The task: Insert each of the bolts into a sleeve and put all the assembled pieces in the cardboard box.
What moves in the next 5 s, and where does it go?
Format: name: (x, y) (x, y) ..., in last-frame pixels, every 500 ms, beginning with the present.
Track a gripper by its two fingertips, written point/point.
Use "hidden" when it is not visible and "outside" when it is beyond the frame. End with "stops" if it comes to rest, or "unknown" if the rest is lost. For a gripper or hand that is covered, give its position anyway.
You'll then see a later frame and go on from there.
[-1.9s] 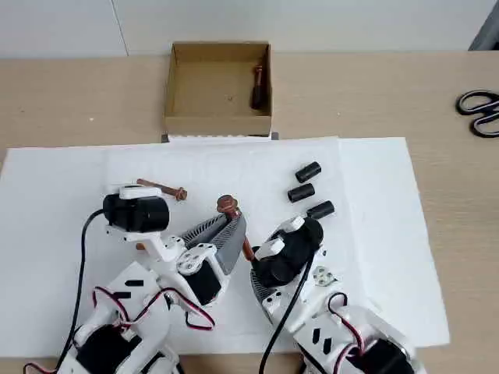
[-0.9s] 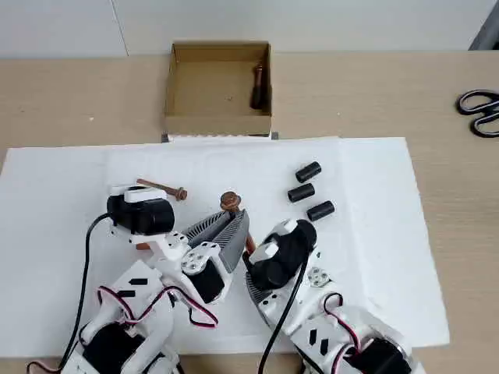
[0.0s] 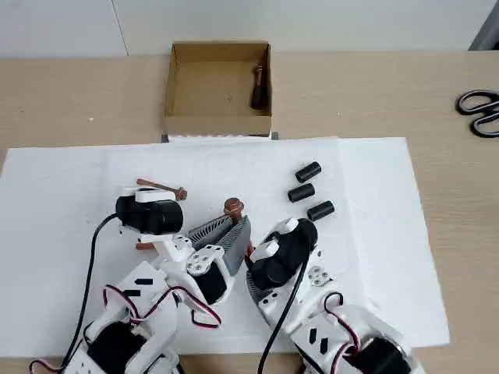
copper bolt: (242, 231) (245, 243) (252, 248) (266, 245) (290, 225) (298, 206) hidden hidden hidden hidden hidden
black sleeve: (253, 263) (252, 259) (256, 255) (266, 248) (290, 228) (298, 210) hidden hidden hidden hidden hidden
left gripper: (232, 216)/(247, 217) (234, 229)/(251, 229) (239, 237)/(259, 245) (235, 233)/(256, 250) (192, 208)/(197, 209) (161, 217)/(166, 217) (162, 220)/(167, 221) stops
right gripper: (247, 272)/(264, 261) (248, 267)/(263, 257) (252, 264)/(267, 254) (261, 256)/(277, 247) (281, 232)/(299, 227) (283, 196)/(303, 194) (266, 129)/(284, 125) (250, 84)/(266, 79) (240, 75)/(256, 70) (237, 78)/(254, 72) (239, 95)/(258, 90)

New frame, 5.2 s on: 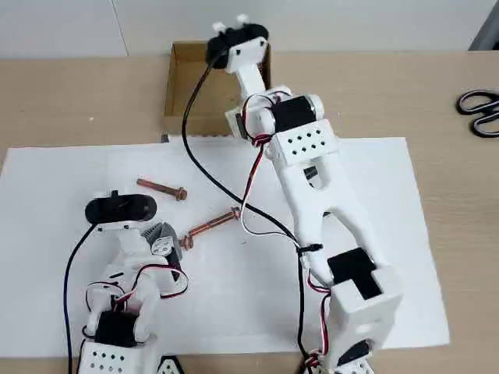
black sleeve: (308, 172) (308, 172) (308, 172) (308, 172) (308, 172) (308, 171) (313, 162) (336, 194) (350, 227) (353, 241) (352, 242)
left gripper: (162, 223)/(167, 224) (161, 223)/(166, 224) (161, 223)/(166, 224) (161, 223)/(166, 224) (161, 223)/(166, 224) (161, 223)/(166, 224) (161, 223)/(166, 224) (157, 220)/(162, 221) (157, 212)/(162, 214) (161, 199)/(167, 203) (189, 199)/(197, 216)
right gripper: (240, 101)/(260, 97) (271, 125)/(287, 125) (286, 146)/(302, 150) (293, 155)/(309, 168) (298, 162)/(313, 178) (301, 164)/(313, 178) (307, 155)/(319, 168) (330, 188)/(342, 200) (343, 224)/(357, 233) (344, 244)/(361, 249) (342, 244)/(360, 249)

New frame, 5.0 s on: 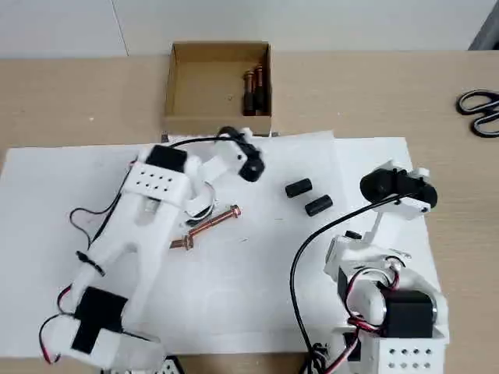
copper bolt: (214, 221) (214, 221) (214, 221) hidden hidden hidden hidden (190, 181) (181, 205) (193, 228) (214, 237)
black sleeve: (352, 242) (355, 242) (357, 242) (358, 242) (358, 242) (359, 242) (363, 245) (339, 249) (294, 256) (261, 261) hidden
left gripper: (189, 199)/(197, 216) (200, 201)/(211, 219) (211, 202)/(226, 223) (215, 206)/(229, 225) (218, 210)/(228, 224) (218, 204)/(224, 213) (204, 166)/(213, 173) (183, 162)/(197, 164) (168, 185)/(185, 182) (176, 207)/(194, 205) (197, 216)/(216, 213)
right gripper: (342, 244)/(360, 249) (345, 244)/(363, 249) (347, 243)/(365, 249) (348, 243)/(366, 249) (348, 243)/(366, 249) (349, 242)/(367, 248) (351, 239)/(371, 245) (328, 248)/(347, 249) (283, 259)/(302, 257) (252, 267)/(270, 261) (235, 276)/(252, 266)

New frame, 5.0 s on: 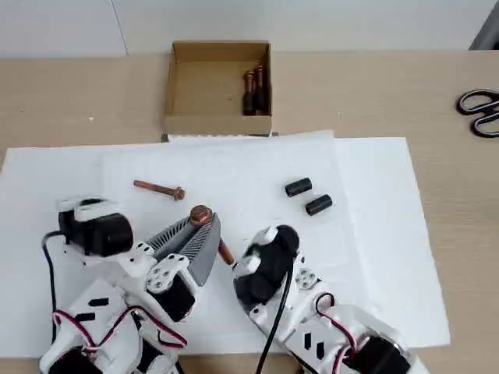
copper bolt: (214, 237) (218, 240) (221, 243) (229, 249) (239, 256) (248, 263) (265, 251) (290, 235) hidden hidden hidden
black sleeve: hidden hidden (235, 270) (239, 269) (244, 267) (249, 265) (264, 250) hidden hidden hidden hidden
left gripper: (197, 216)/(216, 213) (202, 219)/(220, 217) (206, 222)/(224, 220) (207, 228)/(229, 230) (206, 235)/(233, 243) (204, 242)/(237, 255) (171, 230)/(186, 236) (153, 226)/(159, 228) stops
right gripper: (235, 276)/(252, 266) (233, 277)/(249, 267) (231, 279)/(247, 268) (235, 277)/(250, 266) (239, 275)/(255, 264) (244, 273)/(259, 262) (259, 259)/(275, 248) (283, 241)/(300, 233) (290, 208)/(307, 201) (267, 132)/(284, 126) (247, 88)/(263, 83)

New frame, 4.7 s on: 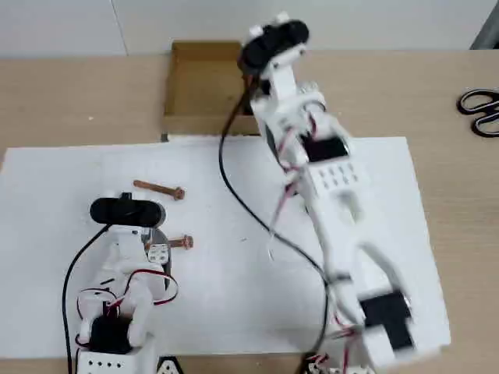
right gripper: (254, 92)/(271, 87) (242, 86)/(257, 81) (231, 94)/(247, 88) (229, 97)/(246, 91) (233, 104)/(252, 98) (245, 121)/(264, 122) (260, 124)/(278, 132) (269, 147)/(288, 161) (275, 160)/(294, 177) (280, 167)/(297, 184) (285, 173)/(300, 192)

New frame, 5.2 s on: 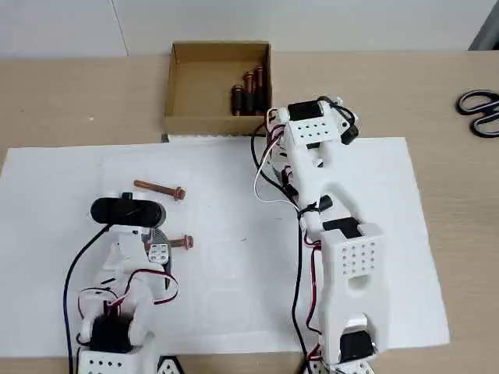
black sleeve: (299, 188) (299, 187) (310, 195) (322, 205) (335, 215) (348, 234) (360, 238) (356, 242) stops
left gripper: (152, 228)/(157, 229) (152, 228)/(157, 229) (147, 227)/(152, 229) (140, 227)/(146, 228) (134, 227)/(139, 228) (106, 209)/(113, 210) (108, 185)/(115, 186) (137, 224)/(145, 237) (148, 232)/(154, 253) (156, 233)/(160, 252) (162, 234)/(165, 251)
right gripper: (287, 175)/(302, 195) (292, 179)/(304, 194) (302, 191)/(316, 202) (313, 205)/(330, 213) (324, 219)/(344, 223) (334, 236)/(355, 243) (345, 239)/(366, 248) (343, 244)/(363, 252) stops

